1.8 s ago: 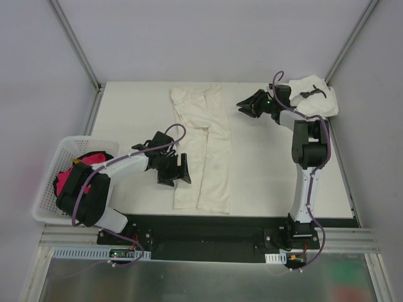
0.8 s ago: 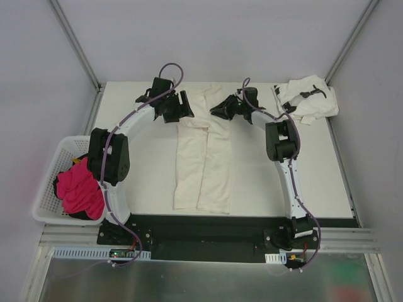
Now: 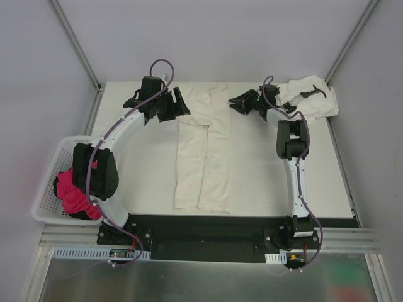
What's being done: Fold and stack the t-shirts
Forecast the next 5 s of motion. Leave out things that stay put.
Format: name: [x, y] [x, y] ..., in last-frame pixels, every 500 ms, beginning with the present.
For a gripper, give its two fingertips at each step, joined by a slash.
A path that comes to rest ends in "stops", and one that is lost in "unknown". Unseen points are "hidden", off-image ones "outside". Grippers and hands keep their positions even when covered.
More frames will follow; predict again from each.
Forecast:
robot's left gripper: [175, 117]/[189, 112] [172, 116]/[186, 112] [173, 133]/[185, 127] [170, 157]/[182, 154] [164, 183]/[176, 179] [164, 202]/[178, 199] [168, 200]/[181, 196] [174, 199]/[185, 196] [177, 203]/[188, 200] [175, 208]/[186, 204] [174, 209]/[186, 205]
robot's right gripper: [230, 101]/[231, 106] [240, 101]/[241, 106] [230, 127]/[233, 131] [240, 161]/[243, 165] [242, 185]/[246, 190] [241, 196]/[245, 200] [232, 198]/[236, 202] [224, 202]/[228, 206] [221, 205]/[225, 208] [223, 207]/[227, 210] [226, 208]/[230, 211]

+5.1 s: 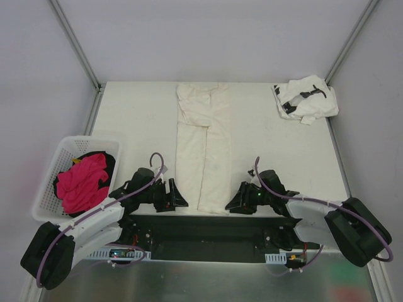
cream t-shirt: [203, 148] [203, 148] [203, 148] [203, 148] [204, 147] [204, 142] [205, 134] [204, 129] [204, 126] stops
robot's left gripper: [174, 209]/[186, 205] [175, 210]/[182, 207] [176, 211]/[179, 210] [176, 208]/[177, 208] [176, 203]/[177, 203] [179, 191]/[180, 190] [181, 171]/[182, 171] [181, 148]/[182, 148] [181, 138]/[181, 137] [184, 130]/[184, 130] [186, 129]/[186, 128]
robot's right gripper: [226, 208]/[230, 211] [223, 206]/[226, 209] [225, 208]/[225, 208] [227, 208]/[227, 208] [229, 206]/[229, 206] [229, 198]/[229, 198] [229, 172]/[229, 172] [230, 152]/[230, 152] [228, 139]/[228, 139] [228, 131]/[228, 131] [228, 128]/[228, 129]

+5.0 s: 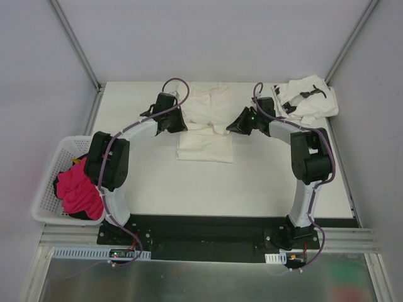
robot's left gripper: [186, 129]/[187, 129] [187, 126]/[188, 126] [184, 124]/[184, 124] [176, 128]/[193, 123] [187, 129]/[203, 126] [196, 152]/[211, 150] [197, 154]/[212, 152] [199, 155]/[212, 153] stops
robot's right gripper: [228, 129]/[228, 129] [228, 126]/[228, 126] [228, 121]/[230, 124] [234, 118]/[236, 121] [222, 125]/[222, 125] [210, 138]/[210, 138] [207, 134]/[207, 134] [214, 128]/[214, 128] [214, 100]/[214, 100] [227, 115]/[228, 115] [204, 142]/[205, 143]

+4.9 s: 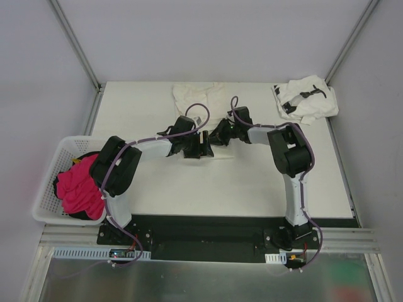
robot's left gripper: [200, 157]/[213, 156] [200, 157]/[213, 156] [200, 158]/[213, 157] [196, 161]/[209, 160] [174, 152]/[189, 151] [161, 171]/[177, 169] [162, 160]/[176, 156] [167, 157]/[180, 154] [174, 161]/[185, 158] [179, 161]/[188, 159] [185, 162]/[186, 162]
robot's right gripper: [205, 140]/[205, 141] [200, 125]/[201, 126] [218, 105]/[219, 108] [234, 123]/[237, 128] [236, 154]/[240, 159] [235, 157]/[239, 163] [231, 152]/[234, 158] [225, 153]/[229, 158] [221, 153]/[225, 158] [219, 154]/[221, 158] [220, 157]/[220, 158]

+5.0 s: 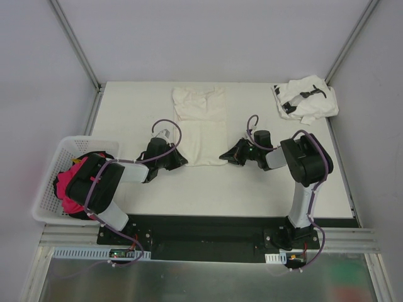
cream t-shirt: [201, 127] [202, 132] [206, 153] [206, 151] [206, 149] [205, 147] [205, 141] [205, 139] [204, 136] [204, 134] [205, 131]
robot's left gripper: [185, 162]/[187, 162] [186, 169]/[188, 168] [180, 184]/[181, 184] [177, 183]/[178, 182] [176, 177]/[178, 177] [176, 174]/[177, 174] [178, 159]/[180, 159] [176, 147]/[177, 147] [175, 134]/[177, 133] [178, 127]/[179, 126] [182, 121]/[183, 120]
robot's right gripper: [220, 157]/[220, 157] [224, 163]/[224, 163] [230, 188]/[230, 189] [232, 179]/[232, 179] [231, 175]/[231, 175] [230, 171]/[230, 171] [230, 159]/[230, 159] [228, 145]/[228, 145] [227, 132]/[227, 132] [227, 126]/[227, 126] [228, 120]/[228, 120]

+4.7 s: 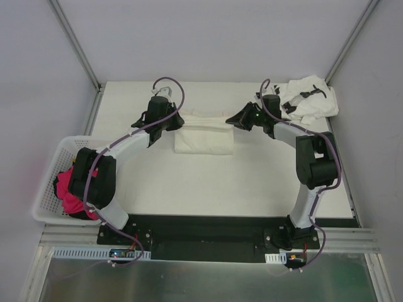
robot's left gripper: [179, 121]/[181, 121] [184, 119]/[185, 119] [179, 120]/[180, 119] [173, 119]/[183, 115] [178, 117]/[188, 114] [189, 133]/[198, 130] [196, 134]/[204, 131] [199, 143]/[207, 141] [198, 146]/[206, 144] stops
robot's right gripper: [228, 122]/[228, 122] [228, 118]/[229, 118] [230, 114]/[232, 117] [234, 112]/[234, 112] [213, 121]/[213, 121] [212, 131]/[212, 131] [220, 130]/[220, 130] [217, 124]/[217, 124] [204, 132]/[204, 132] [202, 131]/[202, 131] [200, 104]/[201, 104]

